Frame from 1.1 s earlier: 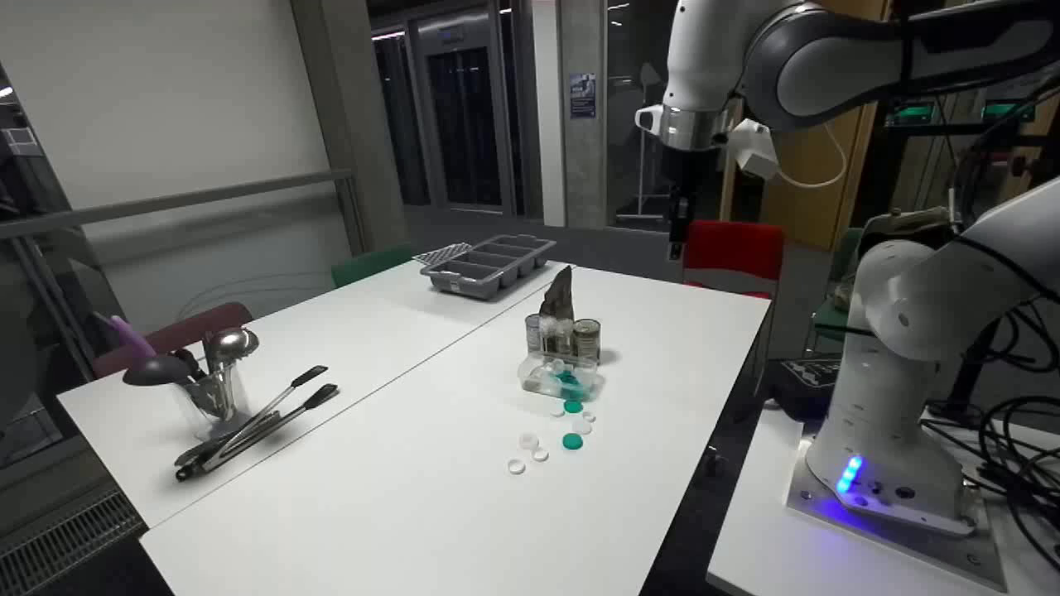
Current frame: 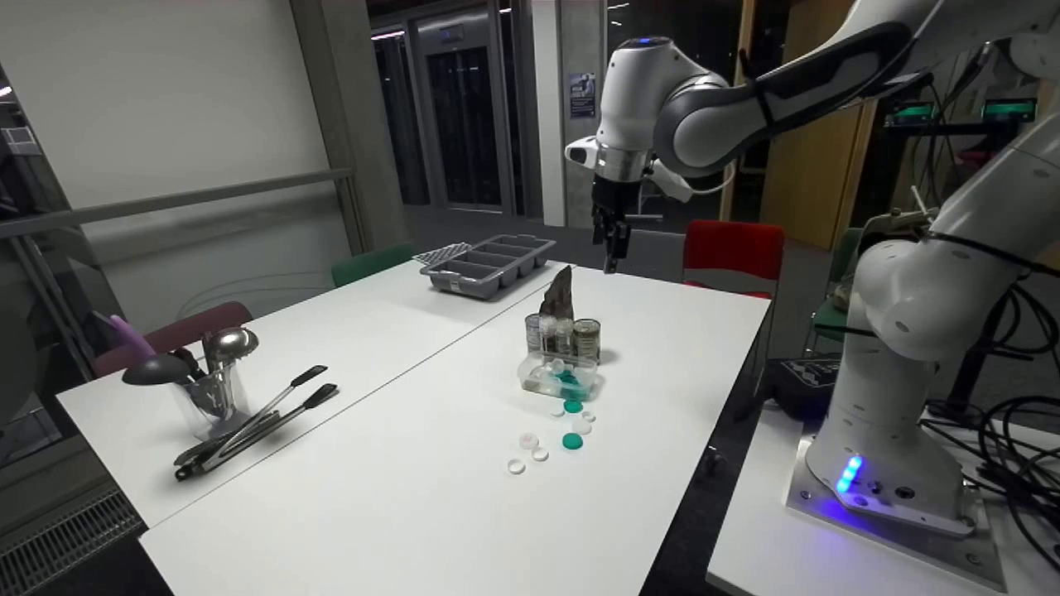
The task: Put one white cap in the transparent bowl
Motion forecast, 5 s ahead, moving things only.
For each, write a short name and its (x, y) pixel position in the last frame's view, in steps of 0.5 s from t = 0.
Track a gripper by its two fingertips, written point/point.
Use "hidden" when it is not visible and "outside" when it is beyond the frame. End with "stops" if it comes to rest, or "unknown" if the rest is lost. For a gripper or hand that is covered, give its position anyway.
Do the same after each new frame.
gripper: (596, 244)/(608, 271) (558, 266)/(583, 288) (553, 273)/(590, 290) (542, 275)/(581, 291) (512, 323)/(555, 331) (502, 357)/(545, 359) (500, 363)/(543, 364) (502, 377)/(545, 376) (508, 411)/(549, 405) (506, 436)/(546, 427) (503, 444)/(543, 435)

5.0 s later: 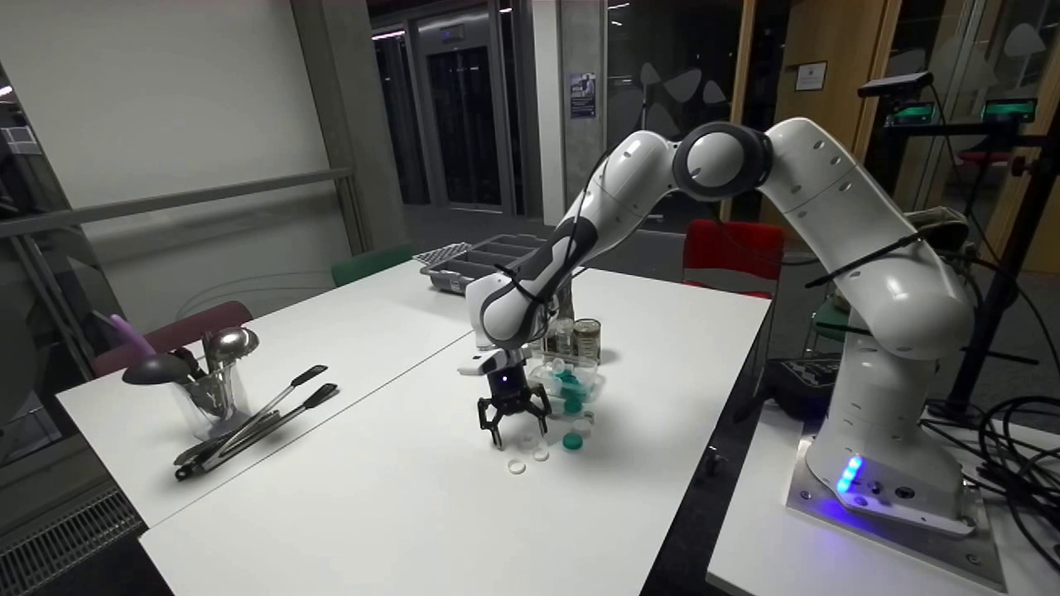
white cap: (528, 440) (528, 440) (523, 442) (522, 440) (523, 425) (524, 389) (526, 364) (542, 359) (555, 357) (556, 371) (555, 379)
gripper: (503, 444)/(543, 435) (504, 446)/(544, 436) (512, 447)/(535, 442) (515, 447)/(532, 443) (516, 431)/(532, 431) (517, 392)/(533, 397) (516, 354)/(527, 363) (536, 347)/(542, 357) (554, 351)/(558, 360) (558, 343)/(564, 360) (533, 342)/(548, 365)

